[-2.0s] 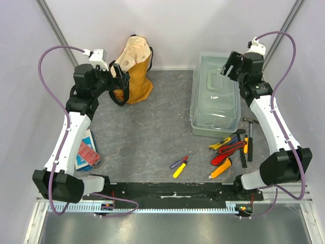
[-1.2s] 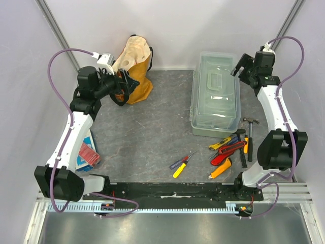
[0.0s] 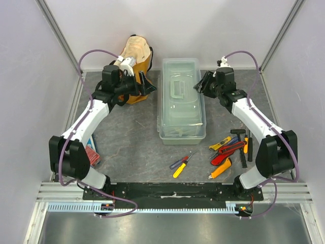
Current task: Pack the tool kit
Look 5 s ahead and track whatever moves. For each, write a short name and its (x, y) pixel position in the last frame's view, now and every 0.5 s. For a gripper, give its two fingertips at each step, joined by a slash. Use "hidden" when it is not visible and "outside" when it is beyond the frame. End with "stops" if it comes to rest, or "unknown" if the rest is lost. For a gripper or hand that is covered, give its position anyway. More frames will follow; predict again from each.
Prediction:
green toolbox with clear lid: (181, 101) (170, 100) (167, 99) (166, 98) (166, 97) (165, 97) (165, 97) (164, 96) stops
flat red box: (87, 153) (85, 152) (79, 149) (77, 148) hidden hidden (87, 153) (87, 153) hidden hidden hidden
robot's left gripper: (145, 87)/(156, 88) (150, 87)/(160, 85) (151, 83)/(158, 82) (152, 76)/(159, 75) (146, 67)/(159, 66) (144, 80)/(156, 79) (145, 85)/(157, 84) (146, 88)/(157, 86) stops
robot's right gripper: (195, 88)/(201, 91) (182, 88)/(189, 91) (181, 88)/(188, 91) (180, 86)/(188, 90) (196, 86)/(206, 95) (189, 98)/(196, 105) (187, 98)/(188, 107) (185, 95)/(185, 104) (184, 98)/(184, 104) (184, 98)/(185, 102) (184, 94)/(186, 100)

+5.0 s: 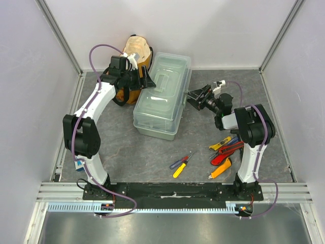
green toolbox with clear lid: (162, 96) (163, 94) (165, 90) (166, 89) (166, 89) (166, 89) (166, 89) (166, 90) (166, 90) (167, 91) (171, 93)
robot's left gripper: (146, 89)/(156, 87) (148, 87)/(158, 84) (152, 85)/(161, 81) (151, 85)/(161, 81) (152, 86)/(161, 81) (151, 85)/(161, 81) (151, 86)/(161, 81) (151, 86)/(162, 82) (151, 85)/(162, 81) (152, 85)/(163, 81) (155, 86)/(166, 83)
robot's right gripper: (184, 94)/(186, 100) (185, 91)/(189, 98) (186, 85)/(188, 94) (187, 85)/(187, 93) (186, 86)/(185, 95) (186, 85)/(185, 91) (186, 86)/(186, 91) (187, 85)/(189, 91) (187, 84)/(191, 91) (188, 87)/(189, 95) (197, 94)/(204, 102)

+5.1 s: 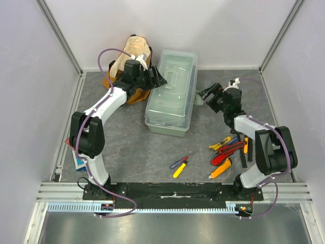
green toolbox with clear lid: (172, 93) (170, 97) (170, 97) (170, 97) (169, 97) (165, 97) stops
flat red box: (77, 148) (77, 148) (87, 153) (87, 153) (87, 153) (87, 153) (87, 153) hidden hidden hidden hidden
robot's left gripper: (156, 86)/(166, 83) (153, 89)/(165, 87) (145, 81)/(158, 78) (142, 86)/(155, 84) (142, 88)/(155, 86) (147, 86)/(156, 85) (154, 87)/(160, 86) (160, 87)/(163, 86) (162, 85)/(162, 85) (160, 79)/(160, 79) (153, 76)/(153, 76)
robot's right gripper: (198, 93)/(206, 101) (195, 81)/(209, 87) (164, 73)/(172, 75) (159, 78)/(167, 80) (155, 77)/(164, 81) (153, 76)/(159, 81) (156, 76)/(160, 81) (158, 75)/(163, 81) (186, 76)/(193, 83) (192, 101)/(200, 106) (188, 107)/(197, 111)

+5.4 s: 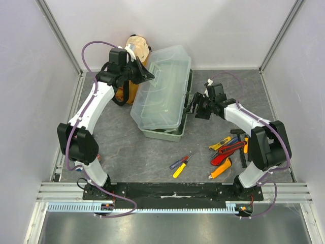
green toolbox with clear lid: (163, 95) (164, 93) (181, 88) (190, 90) (196, 95) (195, 96) (193, 96) (188, 94) (187, 90) (188, 88) (189, 88)
orange-handled screwdriver: (246, 142) (246, 142) (246, 142) (246, 142) (251, 143) stops
flat red box: (87, 153) (87, 153) (87, 153) hidden hidden (81, 149) stops
robot's left gripper: (153, 76)/(153, 76) (147, 75)/(147, 75) (149, 76)/(149, 76) (154, 84)/(154, 84) (146, 85)/(153, 82) (147, 92)/(153, 89) (150, 94)/(158, 93) (145, 95)/(145, 95) (144, 89)/(144, 89) (142, 82)/(150, 79) (130, 71)/(143, 68)
robot's right gripper: (186, 113)/(195, 116) (191, 110)/(195, 111) (213, 106)/(218, 108) (229, 107)/(234, 110) (239, 106)/(245, 110) (234, 107)/(240, 111) (231, 107)/(237, 111) (224, 109)/(227, 111) (222, 102)/(225, 104) (226, 82)/(236, 89) (250, 105)/(259, 114)

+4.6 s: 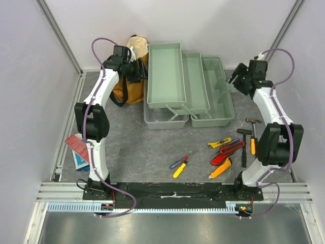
black mallet: (244, 146) (244, 146) (244, 146) (244, 146) (238, 141) (238, 136) (230, 113) (222, 90) (210, 98) (207, 99) (207, 99)
red and black utility knife: (232, 147) (232, 147) (232, 147) (232, 147) (230, 144) (231, 141) stops
robot's left gripper: (141, 81)/(150, 78) (129, 71)/(142, 67) (129, 76)/(142, 73) stops
robot's right gripper: (228, 81)/(238, 88) (249, 110)/(258, 119) (245, 132)/(250, 135) (243, 137)/(247, 139) (244, 133)/(244, 133) (245, 126)/(245, 126) (247, 98)/(247, 98) (226, 76)/(226, 76) (209, 88)/(209, 88) (203, 94)/(205, 94) (206, 93)/(209, 94)

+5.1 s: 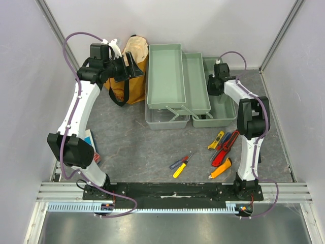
claw hammer with black grip: (256, 139) (256, 139) (256, 139) (256, 139) (256, 135) (255, 128) (255, 127) (253, 125) (248, 123) (248, 124) (251, 113)
orange-handled screwdriver: hidden (253, 143) (253, 143) (253, 143) (253, 143) (251, 142) (249, 142) (245, 141) (234, 134) (234, 134) (238, 135)
robot's left gripper: (131, 77)/(143, 73) (130, 77)/(141, 73) (132, 78)/(143, 75) (132, 73)/(143, 70) stops
robot's right gripper: (207, 93)/(210, 94) (227, 78)/(233, 80) (256, 114)/(269, 121) (250, 128)/(263, 135) (251, 121)/(261, 127) (251, 113)/(258, 118) (250, 114)/(258, 119) (253, 114)/(256, 115) (255, 114)/(255, 114) (254, 116)/(254, 116) (259, 100)/(259, 100)

